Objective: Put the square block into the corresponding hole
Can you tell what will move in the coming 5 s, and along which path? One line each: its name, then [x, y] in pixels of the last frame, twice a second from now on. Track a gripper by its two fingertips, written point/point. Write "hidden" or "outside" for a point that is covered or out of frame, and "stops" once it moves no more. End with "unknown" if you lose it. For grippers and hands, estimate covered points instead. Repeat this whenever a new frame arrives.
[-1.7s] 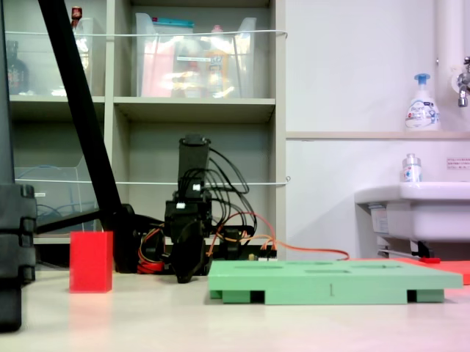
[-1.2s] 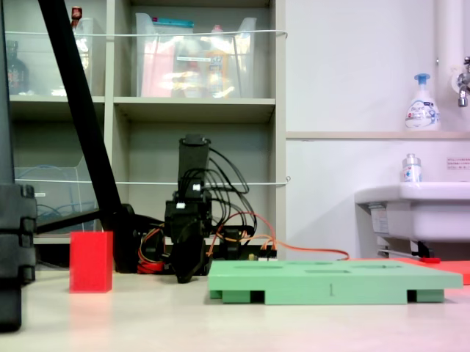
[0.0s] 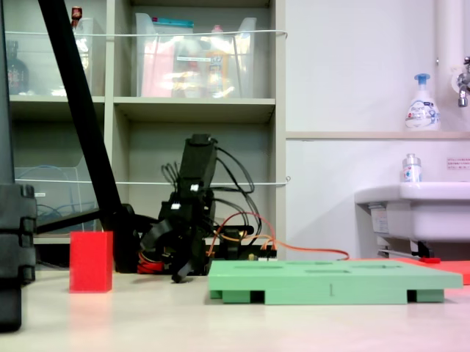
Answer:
red square block: [91, 262] [91, 262] [91, 262] [91, 262] [91, 262] [92, 262] [93, 261] [95, 261] [99, 258] [125, 198] [245, 165]
black robot gripper: [143, 251]/[176, 280] [124, 211]/[160, 226] [102, 186]/[146, 198] [75, 183]/[136, 211] [49, 180]/[125, 225] [49, 203]/[123, 239] [56, 233]/[121, 253] [62, 263]/[120, 267] [78, 260]/[126, 260] [106, 195]/[152, 201] [220, 170]/[269, 168]

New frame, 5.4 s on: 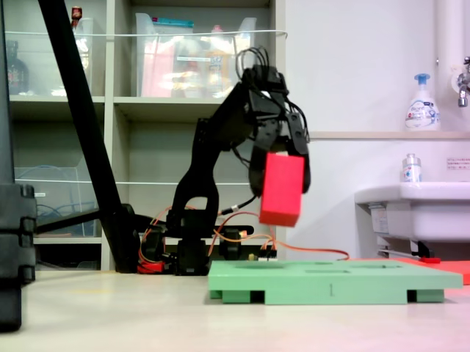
red square block: [282, 189] [305, 213] [318, 224] [325, 237] [328, 244] [328, 252] [327, 259] [326, 265] stops
black robot gripper: [256, 195]/[305, 192] [280, 220]/[328, 213] [292, 233]/[342, 224] [300, 246]/[349, 238] [301, 254]/[352, 247] [291, 252]/[354, 250] [272, 243]/[355, 252] [249, 204]/[345, 226] [208, 42]/[283, 87] [148, 101]/[166, 117] [168, 276]/[174, 278]

